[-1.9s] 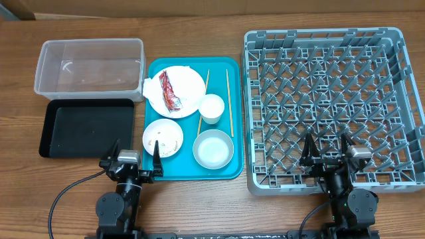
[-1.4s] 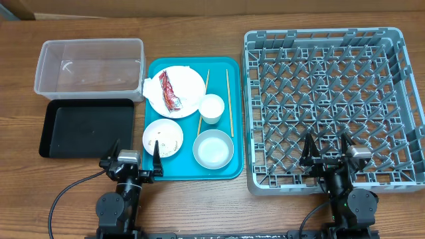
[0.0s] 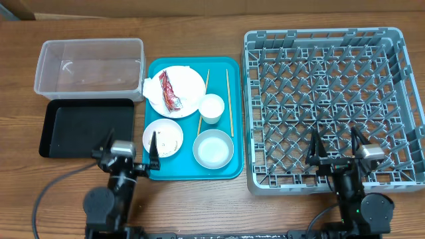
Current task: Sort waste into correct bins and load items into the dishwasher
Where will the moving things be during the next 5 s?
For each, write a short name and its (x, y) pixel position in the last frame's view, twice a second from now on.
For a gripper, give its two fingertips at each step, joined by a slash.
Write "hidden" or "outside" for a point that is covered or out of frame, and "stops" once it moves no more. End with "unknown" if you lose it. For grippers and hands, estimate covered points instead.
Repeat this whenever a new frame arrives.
red wrapper: (169, 92) (169, 92) (169, 92) (169, 92) (172, 97) (165, 77) (137, 64) (112, 73) (110, 80) stops
crumpled white napkin: (171, 89) (171, 89) (171, 89) (171, 89) (173, 90) (170, 62) (141, 42) (113, 65) (112, 72) stops
robot's left gripper: (114, 127)/(153, 131) (116, 71)/(156, 79) (149, 46)/(182, 54) (163, 76)/(191, 79) (166, 93)/(187, 93) (175, 86)/(175, 86) (134, 49)/(134, 49) (99, 72)/(124, 58) (110, 50)/(138, 41) (190, 78)/(215, 84) (193, 97)/(207, 101)
robot's right gripper: (315, 129)/(352, 126) (315, 105)/(355, 103) (299, 84)/(335, 84) (291, 91)/(325, 90) stops

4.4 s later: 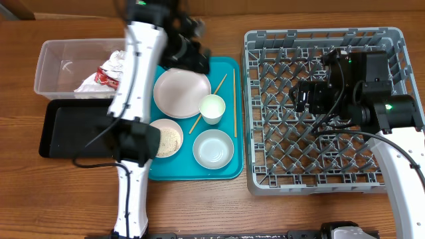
white cup: (212, 109) (212, 109) (212, 109) (212, 109) (212, 109) (214, 108) (219, 97) (222, 73) (223, 59) (223, 67) (228, 69)
robot's left gripper: (182, 68)/(208, 72) (191, 98)/(208, 104) (200, 100)/(205, 102) (201, 101)/(205, 102) (202, 101)/(206, 102) (204, 103)/(204, 103) (207, 98)/(207, 98) (204, 69)/(204, 69) (208, 58)/(208, 58) (208, 74)/(208, 74) (213, 72)/(213, 72)
robot's right gripper: (290, 93)/(324, 93) (290, 93)/(324, 93) (290, 93)/(324, 93) (290, 93)/(323, 93) (290, 93)/(323, 93) (290, 93)/(323, 93) (290, 92)/(323, 93) (270, 70)/(293, 68) (253, 65)/(263, 58) (246, 73)/(253, 63) (231, 81)/(237, 66)

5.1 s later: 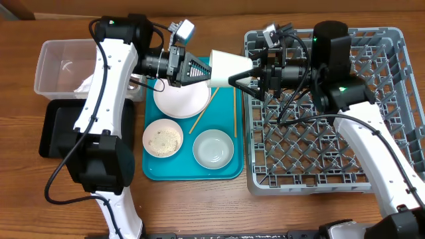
white cup: (230, 69) (229, 68) (228, 69) (228, 73) (227, 74) (241, 91) (266, 121) (284, 148) (275, 165) stops
robot's left gripper: (215, 73)/(215, 73) (215, 73)/(215, 72) (215, 74)/(215, 74) (215, 75)/(215, 75) (215, 75)/(215, 75) (214, 74)/(216, 69) (190, 69)/(199, 69) (170, 72)/(185, 72) (168, 72)/(183, 73) (165, 73)/(178, 74) (176, 98)/(190, 99)
robot's right gripper: (230, 81)/(235, 67) (230, 80)/(233, 68) (230, 77)/(234, 62) (229, 78)/(233, 64) (225, 81)/(228, 69) (236, 72)/(240, 64) (266, 95)/(279, 101) (277, 147)/(300, 153) (266, 163)/(291, 168) (258, 139)/(292, 147) (270, 99)/(306, 108)

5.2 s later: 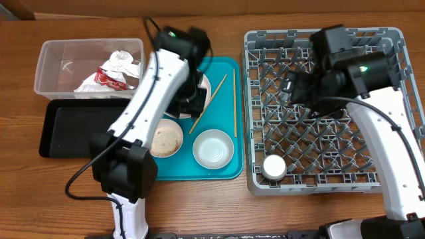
pink bowl: (163, 138) (163, 138) (162, 138) (162, 137) (162, 135) (164, 131) (163, 116) (133, 113) (105, 111) (94, 100) (93, 93)
rice grains: (163, 141) (163, 141) (163, 141) (162, 140) (162, 138) (165, 134) (162, 119) (132, 128) (105, 138) (100, 134) (97, 132)
robot's left gripper: (178, 119)/(192, 121) (185, 131)/(196, 132) (182, 127)/(194, 128) (177, 131)/(185, 131) (180, 136)/(182, 136) (182, 138)/(182, 138) (183, 117)/(184, 117) (127, 100)/(127, 100) (102, 108)/(102, 108) (86, 96)/(86, 96) (84, 93)/(83, 93)

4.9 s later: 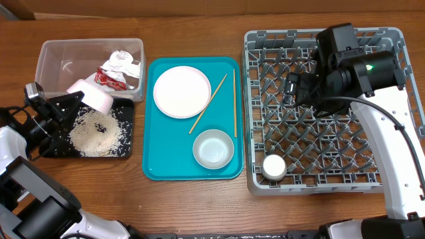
pink bowl: (90, 96) (112, 75) (164, 112) (168, 132) (169, 134) (169, 134) (170, 135) (170, 135) (193, 112) (252, 53) (286, 24)
robot's left gripper: (84, 93)/(83, 93) (116, 73)/(116, 73) (182, 116)/(182, 116) (182, 139)/(187, 141) (180, 115)/(193, 118) (120, 84)/(136, 80) (118, 73)/(134, 72) (110, 70)/(142, 68) stops
robot's right gripper: (285, 96)/(322, 103) (285, 96)/(322, 103) (285, 96)/(322, 103) (285, 96)/(322, 103) (271, 80)/(304, 87) (192, 105)/(223, 102) (177, 137)/(196, 131) (183, 128)/(189, 126) (196, 126)/(196, 126) (286, 43)/(287, 43) (307, 34)/(307, 34)

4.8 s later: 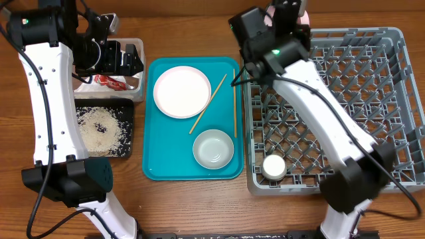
pink bowl: (287, 18) (285, 33) (280, 50) (265, 67) stops
grey bowl: (213, 149) (213, 149) (213, 149) (213, 149) (213, 149) (213, 149) (210, 146) (207, 142) hidden (292, 81) (299, 83)
robot's right gripper: (308, 32)/(308, 32) (302, 41)/(302, 41) (295, 52)/(295, 52) (259, 76)/(276, 66) (226, 74)/(260, 63) (212, 133)/(234, 126) (225, 147)/(234, 144) (229, 126)/(230, 126) (318, 79)/(318, 79) (303, 89)/(304, 89) (311, 92)/(311, 92)

